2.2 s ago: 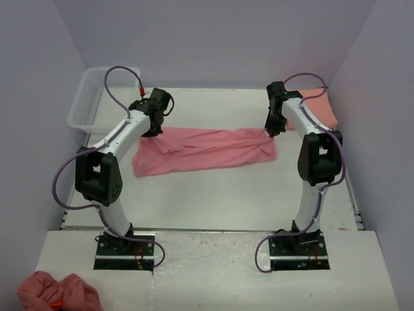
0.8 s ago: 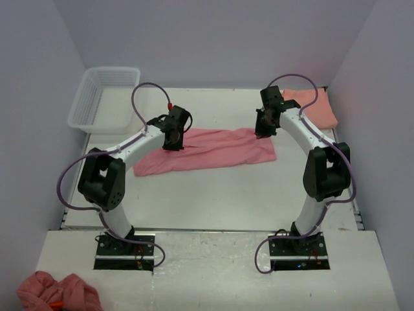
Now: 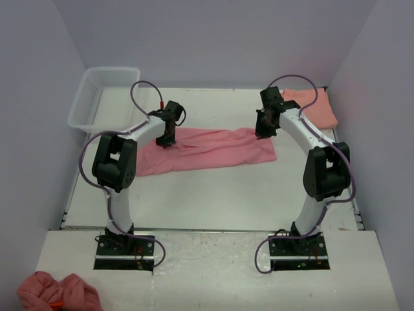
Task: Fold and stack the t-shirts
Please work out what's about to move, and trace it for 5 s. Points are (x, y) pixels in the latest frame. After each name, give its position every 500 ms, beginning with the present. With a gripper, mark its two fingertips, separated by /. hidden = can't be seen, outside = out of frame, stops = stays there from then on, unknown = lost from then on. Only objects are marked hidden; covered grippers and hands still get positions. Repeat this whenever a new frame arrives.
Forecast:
pink t-shirt: (202, 150) (202, 150) (202, 150) (202, 150) (202, 150) (202, 150) (206, 153) (209, 155) (205, 155) (200, 154) (199, 154)
robot's left gripper: (165, 147)/(165, 147) (178, 135)/(178, 135) (176, 124)/(176, 124) (171, 140)/(171, 140) (169, 143)/(169, 143) (169, 141)/(170, 141) (171, 134)/(171, 134) (183, 127)/(185, 127) (197, 120)/(198, 120) (197, 120)/(199, 121) (192, 97)/(198, 99)
robot's right gripper: (258, 138)/(258, 138) (258, 138)/(258, 138) (255, 141)/(255, 141) (251, 144)/(251, 144) (247, 147)/(247, 147) (245, 154)/(245, 154) (242, 165)/(242, 165) (232, 182)/(232, 182) (207, 190)/(207, 190) (200, 191)/(201, 191) (204, 177)/(221, 173)

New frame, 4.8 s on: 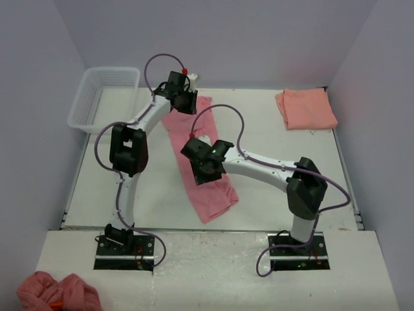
robot's left gripper: (193, 112)/(196, 113) (198, 123)/(198, 123) (199, 143)/(199, 143) (205, 134)/(205, 134) (204, 133)/(204, 133) (189, 136)/(189, 136) (187, 135)/(187, 135) (185, 156)/(185, 156) (184, 161)/(184, 161) (183, 164)/(183, 164) (183, 165)/(183, 165)
robot's right gripper: (201, 182)/(211, 180) (231, 185)/(231, 185) (228, 192)/(228, 192) (226, 197)/(226, 197) (211, 202)/(211, 202) (223, 199)/(223, 199) (229, 208)/(234, 207) (223, 213)/(232, 211) (217, 210)/(223, 209) stops

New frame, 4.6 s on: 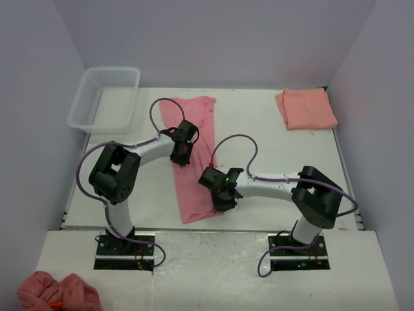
robot's left gripper: (183, 165)/(183, 165) (183, 165)/(183, 165) (183, 165)/(183, 165) (184, 165)/(184, 165) (185, 164)/(185, 164) (184, 165)/(184, 165) (184, 165)/(184, 165) (183, 172)/(183, 172) (189, 176)/(189, 176) (183, 168)/(183, 168) (182, 135)/(182, 135)
robot's right gripper: (218, 211)/(223, 210) (221, 211)/(223, 211) (225, 212)/(228, 211) (227, 211)/(231, 210) (229, 210)/(229, 210) (233, 210)/(233, 210) (238, 214)/(240, 214) (232, 209)/(237, 208) (217, 201)/(217, 201) (216, 207)/(216, 207) (216, 211)/(216, 211)

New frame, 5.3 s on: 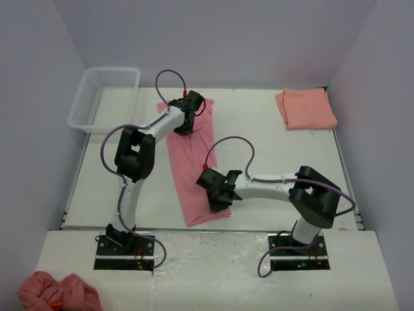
robot's left gripper: (181, 135)/(181, 135) (186, 130)/(186, 130) (187, 129)/(187, 129) (159, 99)/(165, 99) (157, 173)/(172, 172) (162, 198)/(178, 195) (162, 202)/(177, 198) (163, 200)/(178, 195) (162, 203)/(177, 198) (165, 210)/(179, 206) (169, 214)/(181, 209)
robot's right gripper: (214, 211)/(214, 211) (206, 212)/(206, 212) (200, 212)/(200, 211) (200, 207)/(217, 201) (225, 213)/(241, 211) (217, 219)/(231, 219) (206, 211)/(218, 213) (205, 211)/(211, 212) (207, 212)/(208, 212) (210, 212)/(210, 212) (211, 212)/(211, 212)

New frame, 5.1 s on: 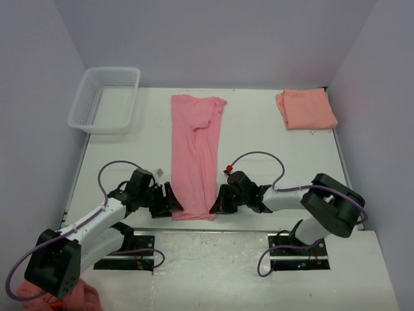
pink t-shirt: (195, 154) (195, 154) (197, 158) (200, 164) (200, 159) (200, 148) stops
robot's left gripper: (171, 214)/(182, 209) (176, 215)/(179, 213) (173, 208)/(173, 208) (171, 211)/(171, 211) (174, 186)/(174, 186) (185, 156)/(185, 156) (183, 147)/(183, 147) (180, 148)/(180, 148) (166, 136)/(184, 135) (192, 144)/(192, 144) (184, 156)/(184, 156)
robot's right gripper: (211, 212)/(211, 212) (211, 212)/(211, 212) (217, 220)/(217, 220) (221, 224)/(221, 224) (215, 204)/(215, 204) (220, 163)/(220, 163) (219, 153)/(219, 153) (215, 151)/(216, 151) (212, 139)/(227, 136) (223, 156)/(223, 156) (205, 159)/(205, 159)

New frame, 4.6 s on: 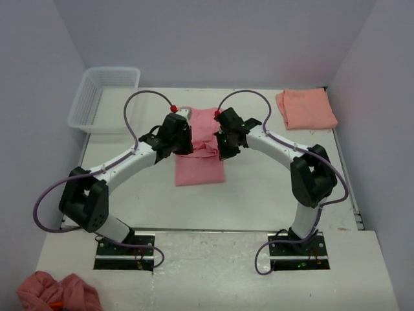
pink t-shirt: (200, 146) (200, 146) (200, 146) (200, 146) (200, 146) (200, 146) (200, 145) (199, 147) (196, 153) (198, 162) (201, 172)
robot's left gripper: (192, 148)/(192, 148) (184, 155)/(184, 155) (177, 153)/(177, 153) (180, 163)/(180, 163) (193, 145)/(193, 145) (204, 148)/(204, 148) (208, 146)/(208, 146) (209, 145)/(209, 145) (202, 157)/(202, 157) (206, 165)/(206, 165) (208, 177)/(208, 177)
robot's right gripper: (221, 159)/(221, 159) (205, 158)/(205, 158) (202, 137)/(202, 137) (218, 123)/(224, 122) (219, 165)/(219, 165) (213, 163)/(213, 163) (210, 167)/(210, 167) (209, 176)/(209, 176) (210, 184)/(210, 184) (210, 195)/(210, 195) (209, 210)/(209, 210)

